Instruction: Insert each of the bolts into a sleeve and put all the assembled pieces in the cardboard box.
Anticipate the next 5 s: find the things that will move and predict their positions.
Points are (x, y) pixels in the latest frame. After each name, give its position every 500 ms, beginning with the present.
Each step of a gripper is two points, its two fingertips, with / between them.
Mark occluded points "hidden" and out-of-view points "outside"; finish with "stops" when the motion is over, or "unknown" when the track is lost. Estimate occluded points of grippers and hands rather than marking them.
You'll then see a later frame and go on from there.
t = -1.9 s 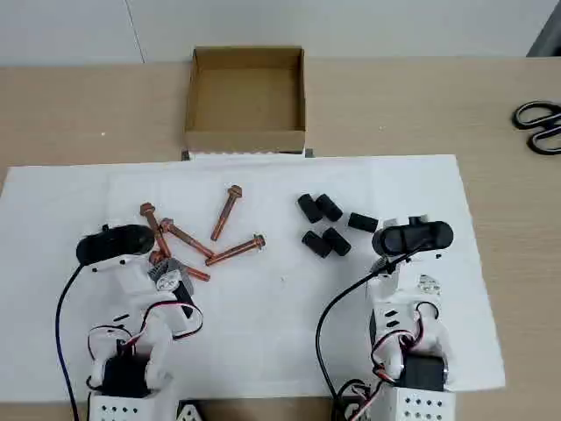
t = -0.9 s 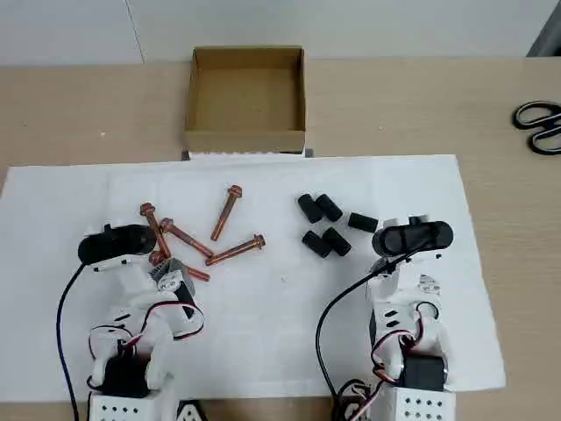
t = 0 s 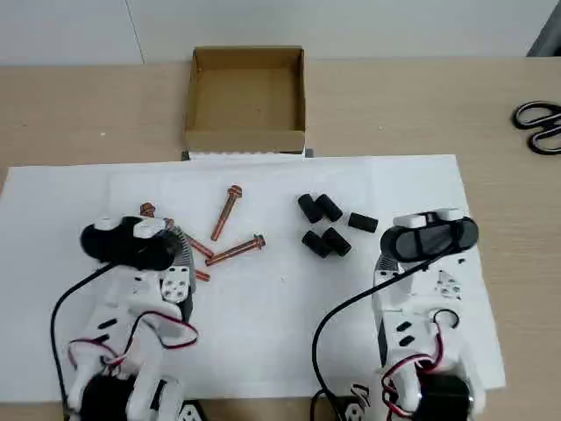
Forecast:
left gripper: (167, 225)/(176, 226) (147, 221)/(164, 222) (141, 218)/(160, 225) (137, 214)/(160, 228) (138, 211)/(167, 226) (143, 210)/(174, 227) (146, 209)/(177, 227) (147, 209)/(178, 226) (151, 206)/(182, 223) (160, 201)/(191, 214) (170, 195)/(201, 204)
right gripper: (387, 243)/(397, 240) (401, 232)/(415, 231) (398, 238)/(412, 227) (392, 243)/(407, 221) (368, 240)/(384, 212) (357, 237)/(373, 210) (357, 234)/(371, 211) (359, 232)/(369, 212) (371, 232)/(378, 215) (396, 234)/(406, 218) (422, 236)/(433, 221)

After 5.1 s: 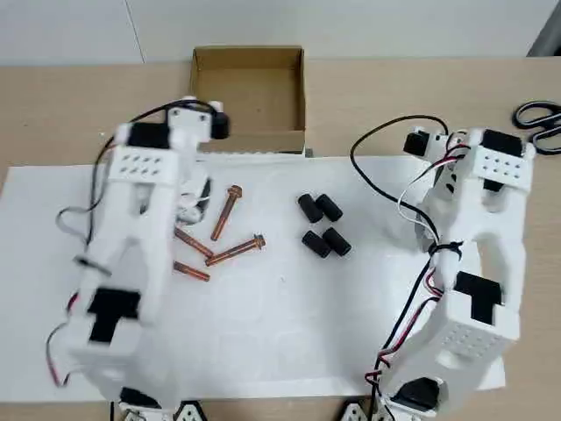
copper bolt: (227, 212) (227, 212) (225, 212) (225, 210) (222, 191) (218, 170) (223, 153) (221, 160) (219, 174) (228, 187) (242, 201)
black sleeve: hidden hidden hidden hidden hidden hidden (359, 208) (316, 222) (296, 237) (284, 245) (276, 247)
left gripper: (172, 194)/(202, 203) (210, 183)/(238, 190) (220, 193)/(241, 201) (226, 195)/(238, 200) (220, 173)/(233, 178) (211, 147)/(225, 149) (210, 127)/(227, 129) (207, 135)/(226, 135) (200, 151)/(220, 149) (205, 166)/(224, 161) (219, 180)/(238, 175)
right gripper: (427, 237)/(438, 222) (427, 237)/(438, 222) (427, 237)/(438, 222) (427, 237)/(438, 222) (422, 228)/(437, 216) (390, 220)/(409, 212) (350, 217)/(370, 207) (308, 232)/(327, 220) (286, 246)/(307, 232) (274, 253)/(295, 239) (266, 254)/(288, 240)

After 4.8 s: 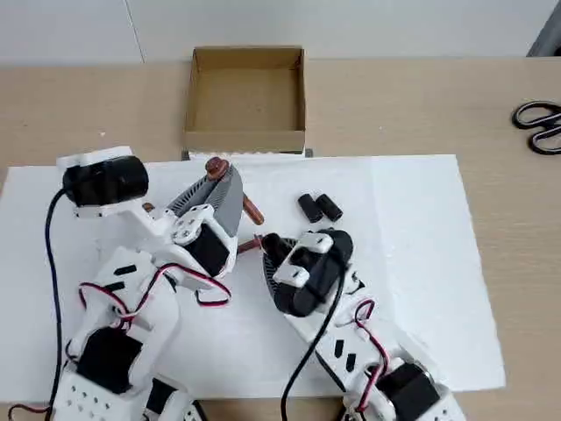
copper bolt: (237, 192) (250, 214) (251, 213) (253, 213) (255, 216) (256, 215) (257, 213) (253, 215) (259, 238) (262, 253) (265, 263)
left gripper: (213, 172)/(232, 167) (228, 191)/(247, 187) (229, 190)/(249, 185) (231, 189)/(251, 185) (235, 192)/(254, 187) (237, 190)/(257, 186) (239, 187)/(259, 184) (236, 190)/(255, 186) (243, 216)/(262, 214) (246, 234)/(266, 235) (252, 246)/(271, 249)

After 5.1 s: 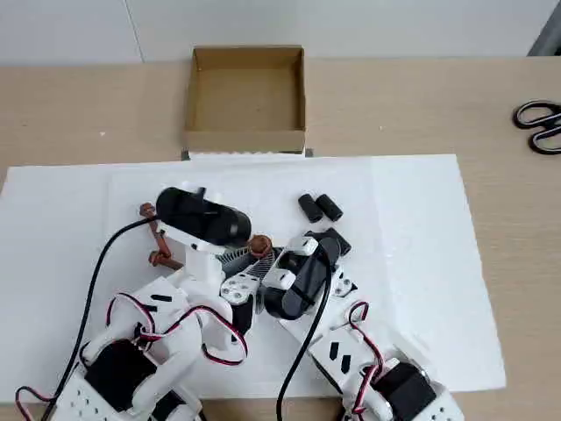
copper bolt: (266, 265) (270, 263) (277, 264) (280, 263) (307, 248) (305, 192) (294, 127) (286, 92) hidden hidden (288, 109)
black sleeve: hidden hidden (278, 259) hidden (313, 242) (305, 190) (294, 125) (286, 91) hidden hidden hidden
left gripper: (253, 248)/(273, 252) (251, 245)/(276, 253) (249, 248)/(283, 261) (254, 243)/(286, 255) (172, 219)/(192, 222) (149, 231)/(165, 231) (146, 251)/(162, 251) (145, 262)/(161, 262) (144, 260)/(160, 259) stops
right gripper: (259, 264)/(280, 249) (262, 262)/(283, 247) (266, 259)/(288, 244) (269, 256)/(291, 241) (295, 243)/(317, 232) (294, 191)/(315, 182) (285, 129)/(305, 122) (277, 96)/(296, 90) (275, 104)/(296, 98) (279, 109)/(301, 104) (285, 123)/(308, 118)

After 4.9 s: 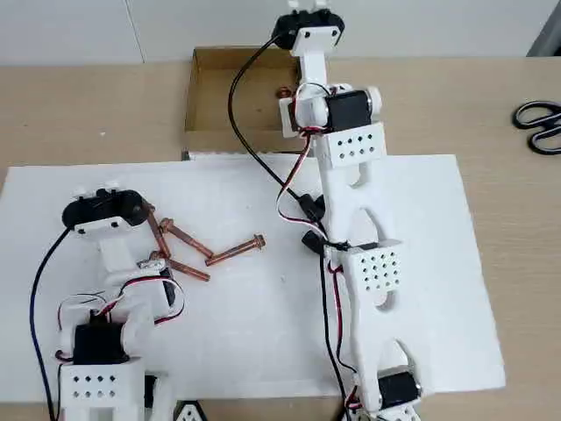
black sleeve: (329, 208) (329, 208) (329, 208) (329, 208) (330, 208) (332, 207) (334, 206) (362, 207) (396, 217) (418, 260) (416, 271)
black sleeve: (310, 208) (310, 208) (310, 208) (310, 208) (307, 209) (300, 213) (293, 216) stops
left gripper: (143, 258)/(160, 257) (143, 258)/(160, 257) (143, 258)/(160, 257) (142, 253)/(158, 252) (140, 248)/(157, 247) (140, 248)/(157, 247) (140, 248)/(157, 247) (134, 241)/(155, 237) (124, 228)/(151, 221) (111, 209)/(143, 197) (116, 211)/(148, 197)
right gripper: (284, 116)/(307, 111) (290, 150)/(313, 144) (299, 188)/(322, 179) (309, 209)/(333, 197) (315, 212)/(339, 200) (319, 211)/(341, 200) (323, 209)/(342, 200) (352, 207)/(372, 201) (386, 215)/(406, 212) (408, 255)/(428, 257) (406, 265)/(427, 268)

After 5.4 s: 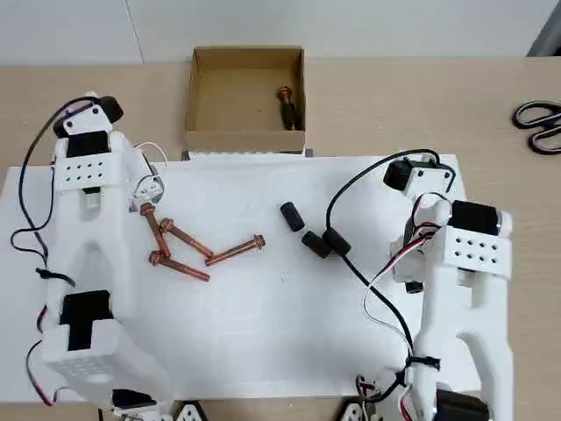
copper bolt: (156, 230) (154, 229) (152, 229) (151, 228) (152, 228) (167, 236) (155, 237) (144, 238) (137, 231) (143, 229) (149, 228)
copper bolt: (180, 267) (179, 267) (179, 267) (179, 268) (179, 268) (183, 270) (178, 280) (173, 290) stops
black sleeve: (415, 280) (419, 281) (423, 282) (428, 282) (430, 282) (430, 282) (430, 282) (430, 282) (429, 283) (428, 286) (426, 289)
left gripper: (120, 212)/(153, 196) (123, 213)/(153, 200) (125, 215)/(154, 203) (128, 216)/(155, 207) (131, 216)/(158, 206) (150, 218)/(172, 213) (142, 219)/(163, 215) (133, 220)/(153, 217) (126, 212)/(147, 210) (133, 216)/(155, 214) (139, 220)/(163, 218)
right gripper: (405, 274)/(425, 276) (409, 275)/(430, 277) (414, 275)/(434, 279) (418, 276)/(438, 280) (420, 276)/(440, 280) (420, 276)/(440, 280) (420, 276)/(440, 280) (420, 276)/(440, 280) (420, 277)/(440, 280) (418, 280)/(438, 284) (416, 283)/(437, 287)

